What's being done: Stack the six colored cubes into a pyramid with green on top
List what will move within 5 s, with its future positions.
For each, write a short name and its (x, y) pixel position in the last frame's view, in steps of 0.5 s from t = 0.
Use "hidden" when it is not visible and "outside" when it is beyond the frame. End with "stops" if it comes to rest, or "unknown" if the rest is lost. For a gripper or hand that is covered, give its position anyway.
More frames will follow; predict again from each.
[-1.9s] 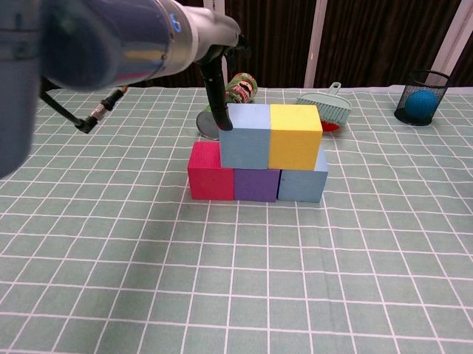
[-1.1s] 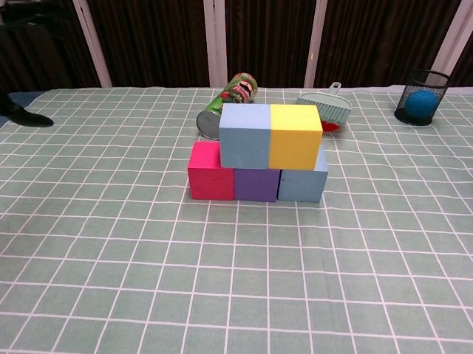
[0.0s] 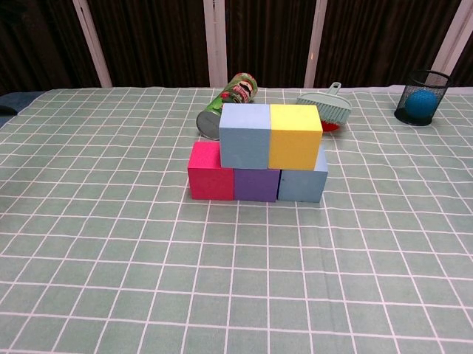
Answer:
green cube: hidden hidden hidden hidden hidden hidden hidden hidden (472, 112) (418, 59) (386, 65)
robot's left hand: (20, 58) (12, 39) (12, 35) (12, 31) (13, 32) (14, 35) (16, 39) (14, 34) (14, 41) (6, 36) outside
robot's right hand: outside outside outside outside outside outside outside outside outside (438, 40) (393, 42)

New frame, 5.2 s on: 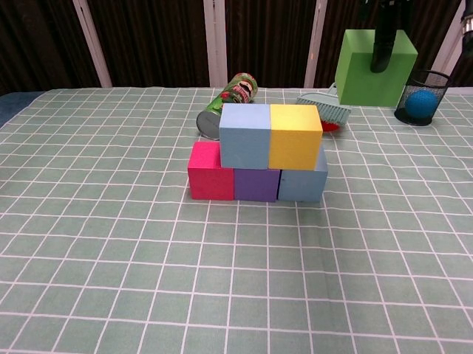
green cube: (375, 67) (341, 79) (305, 84) (290, 84) (288, 86) (288, 87) (286, 87) (286, 88) (287, 91) stops
robot's right hand: (386, 48) (356, 60) (318, 65) (298, 70) (302, 69) (296, 74) (295, 71) (296, 70) (294, 74) (294, 77) (291, 80)

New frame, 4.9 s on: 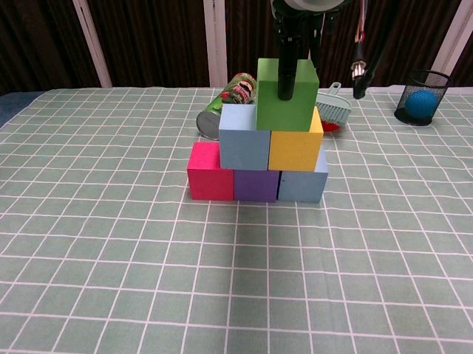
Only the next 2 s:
robot's right hand: (292, 80) (283, 70) (289, 57) (422, 62) outside

